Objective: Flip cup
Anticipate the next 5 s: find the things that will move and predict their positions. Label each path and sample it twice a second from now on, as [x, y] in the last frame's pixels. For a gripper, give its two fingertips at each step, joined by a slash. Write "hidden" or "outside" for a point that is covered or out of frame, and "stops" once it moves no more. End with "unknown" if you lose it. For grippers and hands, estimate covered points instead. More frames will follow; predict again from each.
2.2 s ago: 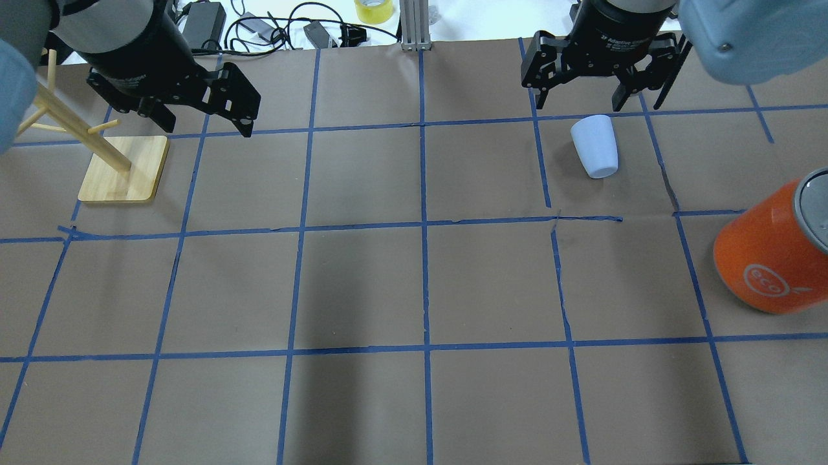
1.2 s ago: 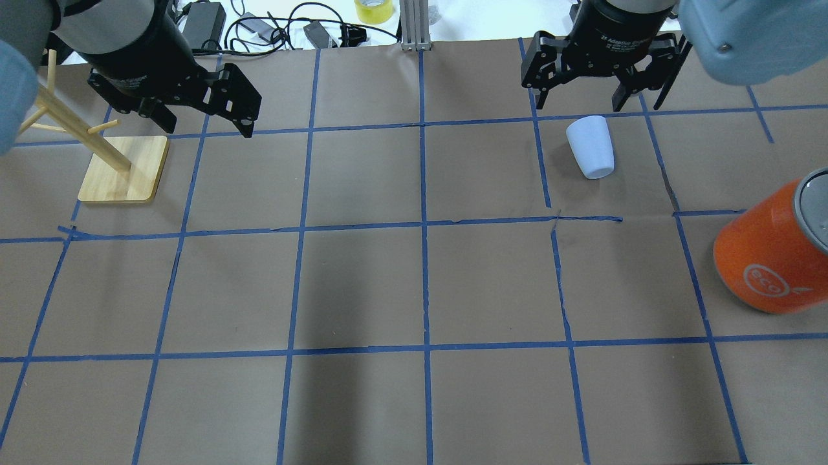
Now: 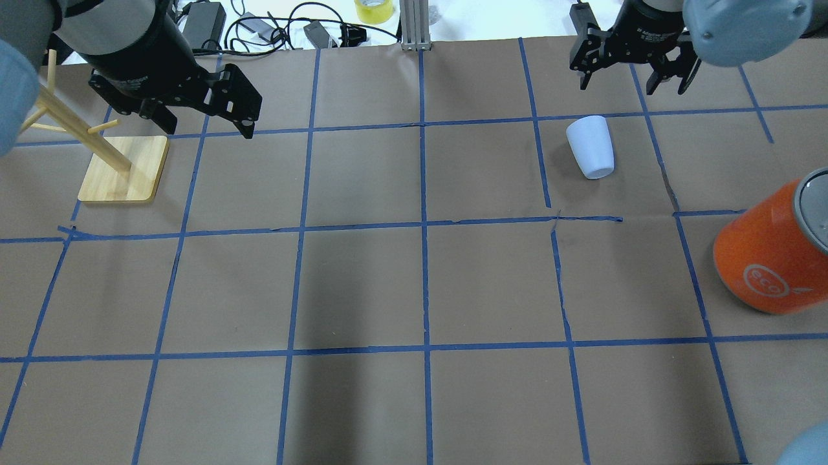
pale blue cup: [591, 146] [591, 146] [591, 146] [586, 143] [553, 135] [466, 146] [407, 165] [399, 190] [394, 195] stops
robot's left gripper: [178, 129]/[248, 132] [178, 130]/[248, 133] [178, 130]/[248, 133] [178, 130]/[248, 133] [178, 130]/[248, 132] [178, 129]/[248, 132] [176, 128]/[246, 131] [175, 127]/[245, 130] [177, 137]/[248, 139] [174, 146]/[244, 146] [180, 149]/[243, 144]
robot's right gripper: [585, 85]/[645, 91] [572, 120]/[621, 120] [568, 140]/[611, 137] [566, 146]/[603, 143] [533, 134]/[567, 125] [446, 158]/[469, 131] [401, 183]/[402, 146] [393, 208]/[389, 173] [395, 215]/[392, 177] [395, 208]/[394, 166] [422, 171]/[425, 121]

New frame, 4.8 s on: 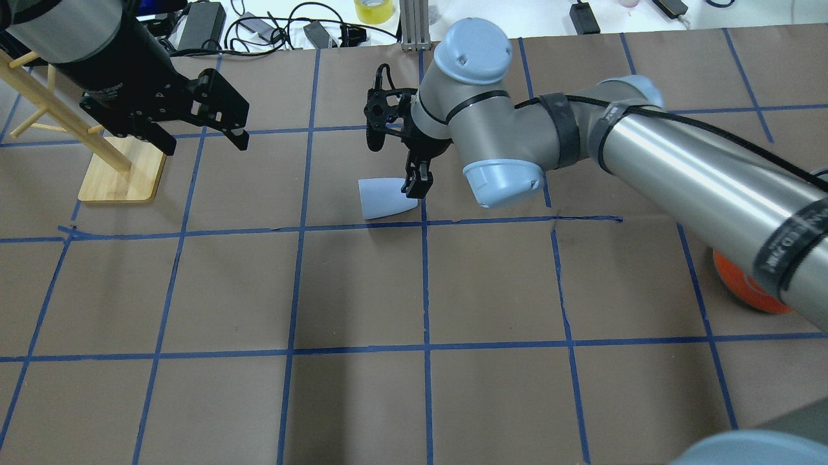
pale blue cup: [388, 198] [388, 198] [388, 198] [388, 198] [388, 198] [388, 198] [388, 198] [390, 197] [386, 193] [367, 175] [301, 158]
robot's left gripper: [177, 150]/[243, 144] [211, 158]/[264, 150] [271, 182]/[310, 172] [317, 173]/[347, 157] [342, 181]/[365, 161] [354, 193]/[375, 174] [366, 201]/[386, 183] [374, 195]/[388, 181] [380, 183]/[382, 180] [372, 157]/[374, 155] [309, 152]/[311, 151]
robot's right gripper: [406, 189]/[407, 143] [467, 142]/[476, 88] [509, 133]/[531, 80] [533, 127]/[577, 85] [546, 133]/[605, 105] [542, 126]/[610, 115] [546, 125]/[616, 121] stops

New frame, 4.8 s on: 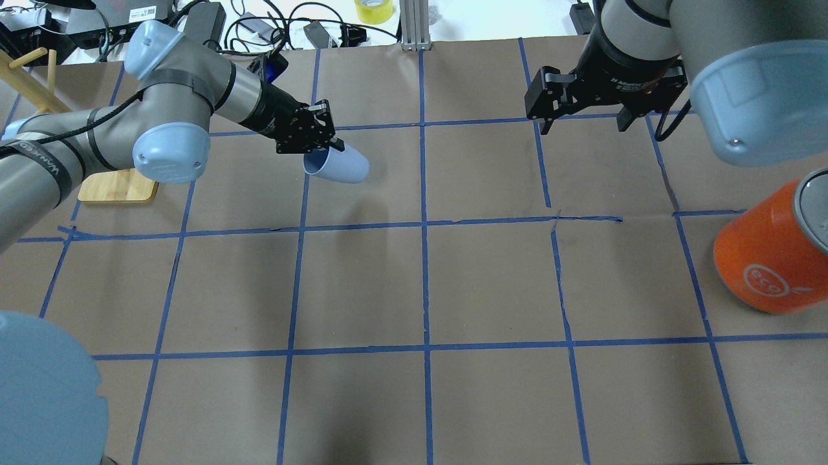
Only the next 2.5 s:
pale blue cup: [336, 161] [247, 152] [237, 152] stops
robot's left gripper: [339, 149]/[341, 147] [261, 146]/[263, 146] [237, 131]/[239, 131] [244, 143]/[248, 144] [226, 137]/[258, 144] [218, 121]/[268, 130]

